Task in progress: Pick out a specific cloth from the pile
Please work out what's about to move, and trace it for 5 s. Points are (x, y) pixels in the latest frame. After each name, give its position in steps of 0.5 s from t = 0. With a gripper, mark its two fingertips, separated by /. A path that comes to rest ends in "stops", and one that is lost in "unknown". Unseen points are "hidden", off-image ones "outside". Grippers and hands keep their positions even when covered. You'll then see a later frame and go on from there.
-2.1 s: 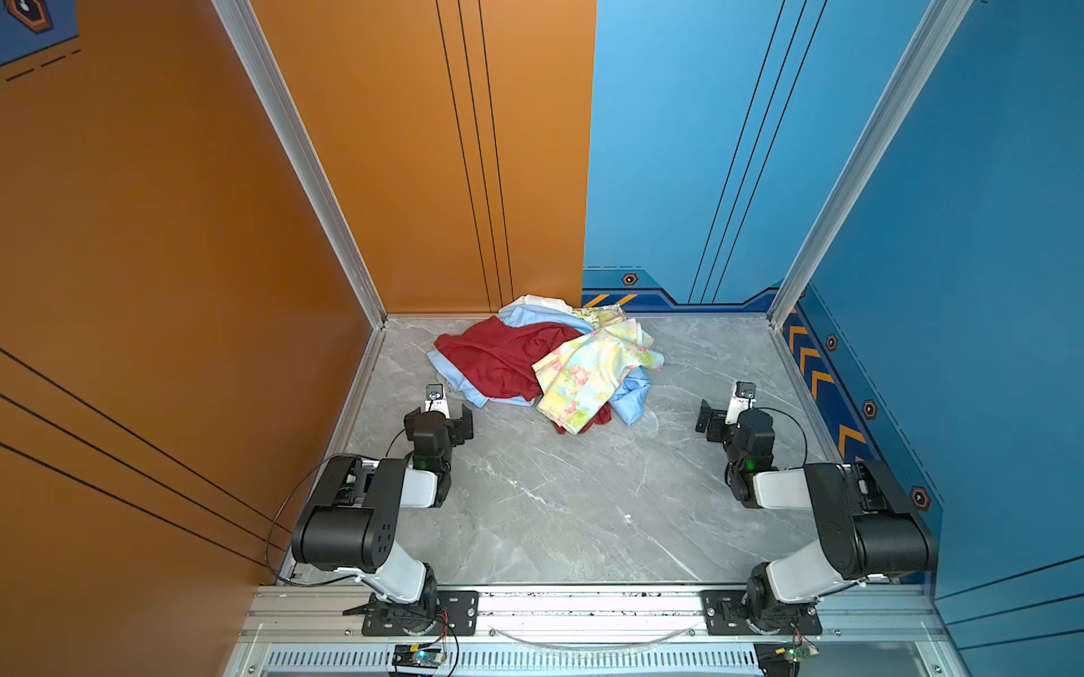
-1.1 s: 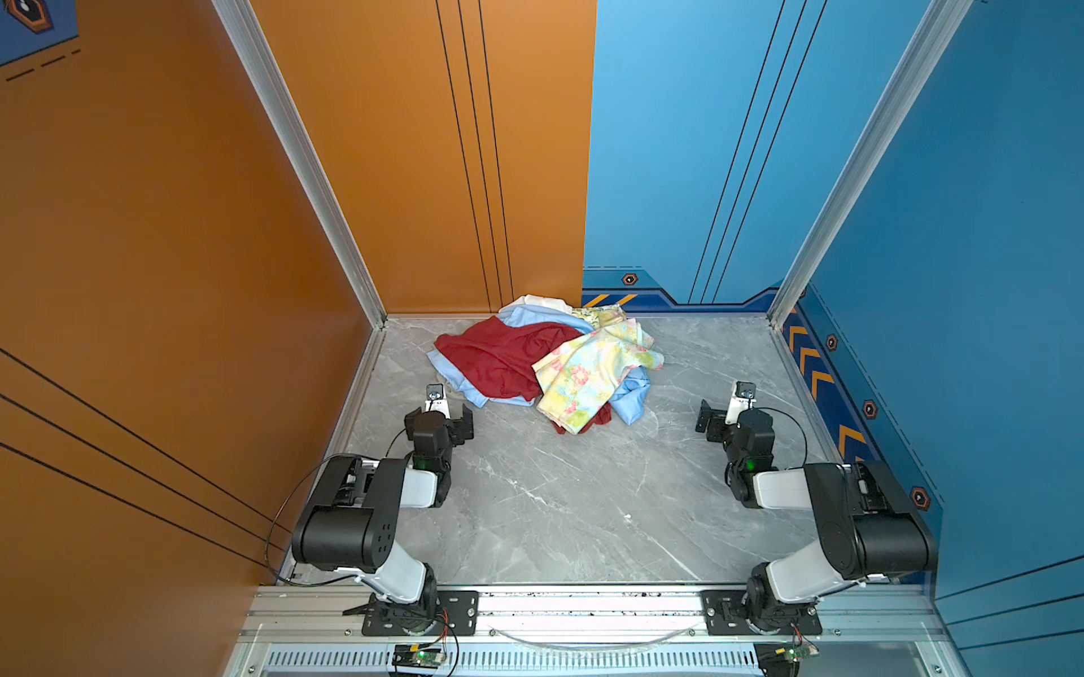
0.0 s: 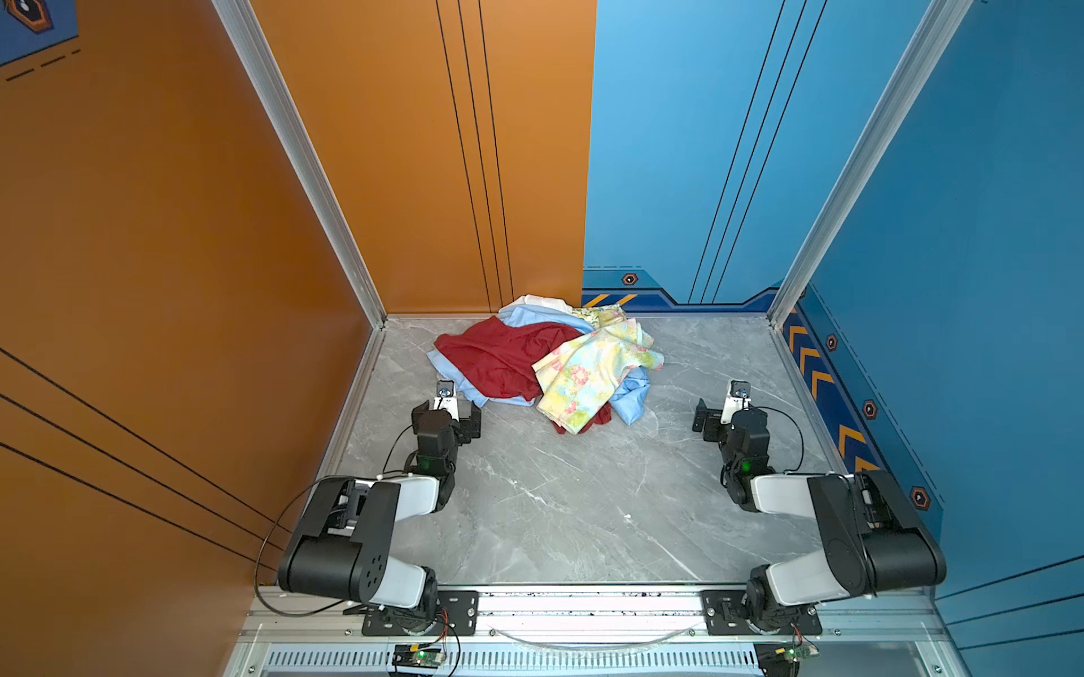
light blue shirt: (545, 357) (545, 357) (545, 357) (545, 357) (545, 357) (545, 357) (545, 357) (545, 357) (545, 357) (555, 348) (575, 326)
pastel floral cloth: (591, 369) (591, 369) (591, 369) (591, 369) (591, 369) (591, 369) (591, 369) (591, 369) (590, 369) (575, 360) (537, 339)
robot's left gripper: (431, 403)/(472, 404) (421, 372)/(466, 372) (422, 377)/(467, 370) (429, 394)/(467, 375) (438, 415)/(463, 384) (442, 412)/(454, 380) (494, 372)/(529, 366) (513, 384)/(550, 395) (498, 378)/(537, 387) (477, 375)/(516, 376) (458, 378)/(497, 372)
robot's right gripper: (701, 401)/(744, 405) (701, 391)/(746, 394) (707, 359)/(753, 371) (674, 351)/(708, 366) (655, 370)/(676, 393) (654, 373)/(671, 398) (640, 400)/(659, 416) (627, 395)/(646, 409) (622, 396)/(631, 402) (622, 377)/(622, 378) (576, 241)/(576, 241)

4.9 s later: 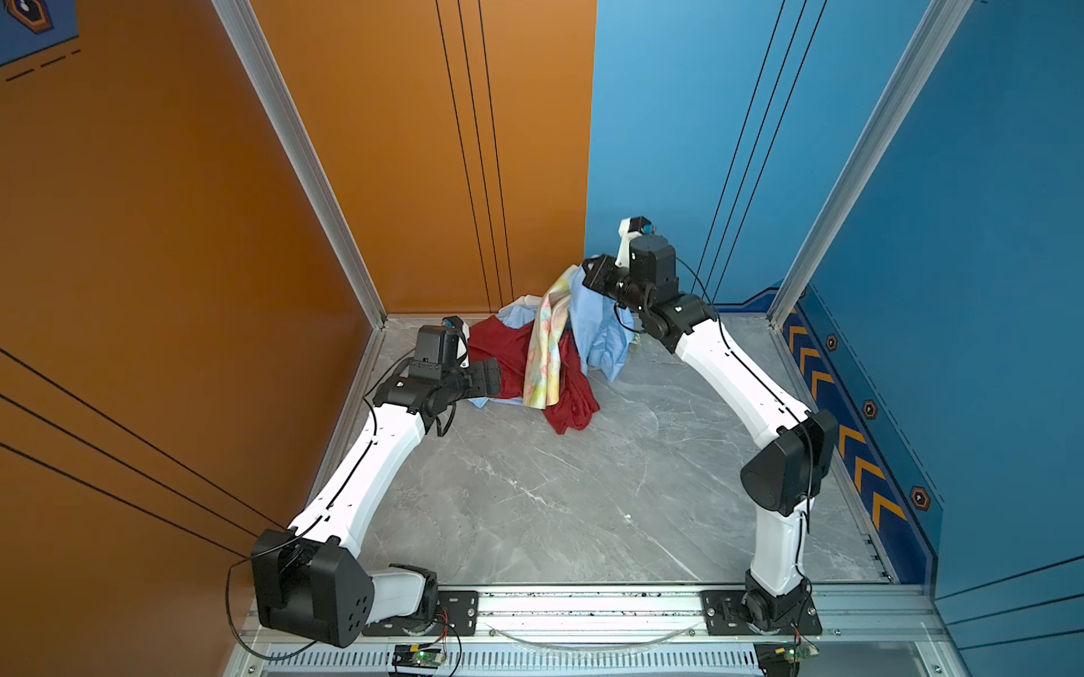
light blue shirt: (578, 328) (557, 310) (561, 310) (568, 314) (568, 315) (545, 311) (534, 284) (534, 283) (521, 297) (506, 314) (512, 307)
dark red cloth: (530, 371) (537, 389) (537, 393) (537, 393) (535, 392) stops
pastel floral cloth: (547, 340) (469, 330) (459, 350) (459, 352) (461, 356) (469, 364) (466, 362) stops
robot's left gripper: (460, 376)/(499, 372) (460, 370)/(499, 364) (528, 349)/(565, 353) (557, 306)/(571, 307) (539, 271)/(553, 271) (532, 223)/(546, 221) (536, 176)/(552, 174) (548, 208)/(564, 207) (479, 261)/(493, 256) (456, 306)/(469, 299) (465, 337)/(490, 326)
robot's right gripper: (584, 263)/(585, 263) (549, 227)/(550, 227) (546, 233)/(547, 233) (559, 242)/(559, 242) (585, 281)/(591, 284) (573, 316)/(600, 316) (538, 333)/(566, 318) (514, 319)/(533, 311) (529, 302)/(530, 302) (527, 293)/(528, 293) (526, 266)/(527, 266)

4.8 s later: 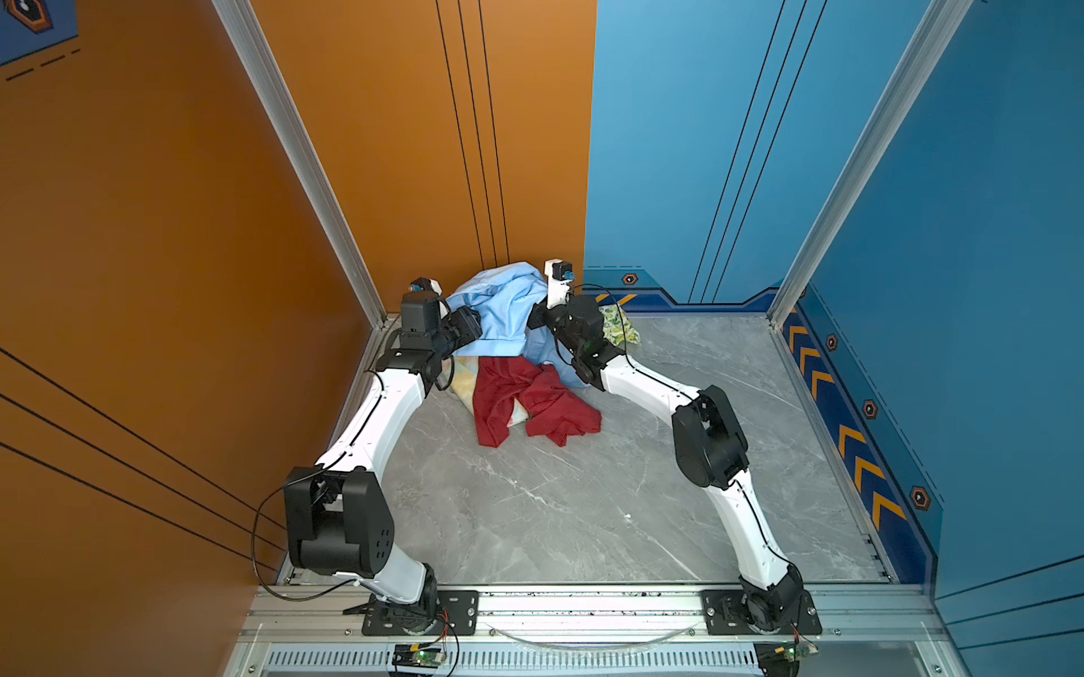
light blue shirt: (506, 313) (518, 300) (531, 288) (549, 276) (575, 263) (593, 264) (606, 280) (619, 291) (620, 290) (662, 274) (727, 270)
robot's left gripper: (459, 326)/(479, 315) (468, 350)/(505, 339) (479, 349)/(518, 344) (488, 347)/(527, 344) (509, 335)/(548, 335) (551, 306)/(583, 311) (578, 308)/(579, 308) (575, 296)/(576, 296) (583, 250)/(584, 250) (619, 228)/(620, 228) (639, 279)/(643, 280)
robot's right gripper: (526, 283)/(527, 282) (526, 253)/(527, 253) (541, 223)/(542, 222) (555, 210)/(556, 210) (589, 186)/(591, 186) (604, 186)/(605, 186) (618, 204)/(619, 204) (658, 210)/(659, 210) (658, 232)/(659, 232) (683, 234)/(683, 234) (786, 201)/(787, 201)

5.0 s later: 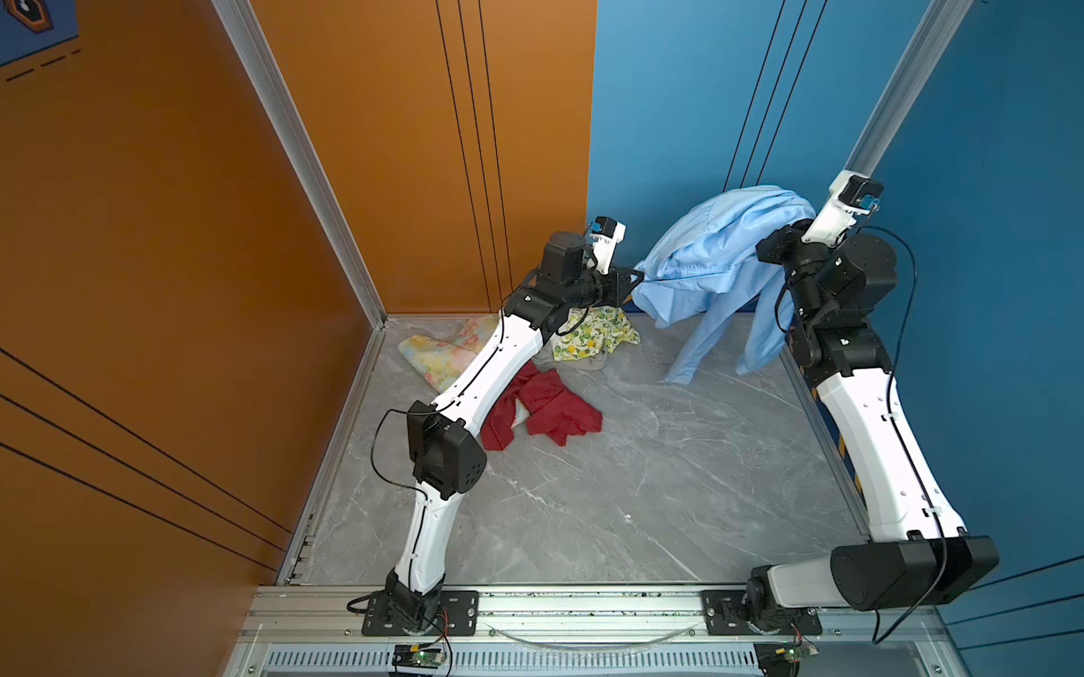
light blue shirt: (725, 266) (754, 328) (747, 408) (733, 458) stops
robot's left gripper: (639, 274)/(642, 275) (673, 340)/(681, 344) (672, 385)/(680, 389) (645, 358)/(655, 362) (618, 320)/(629, 323) (592, 309)/(607, 314) (554, 308)/(590, 319) (473, 321)/(516, 323) (412, 379)/(454, 372) (411, 399)/(452, 392) (424, 413)/(464, 410)
robot's right gripper: (785, 200)/(786, 200) (811, 251)/(813, 251) (783, 361)/(784, 361) (758, 413)/(759, 414) (749, 436)/(750, 437) (743, 422)/(761, 437) (743, 389)/(786, 414) (730, 344)/(778, 356) (719, 370)/(764, 375) (712, 386)/(755, 391) (704, 413)/(746, 417)

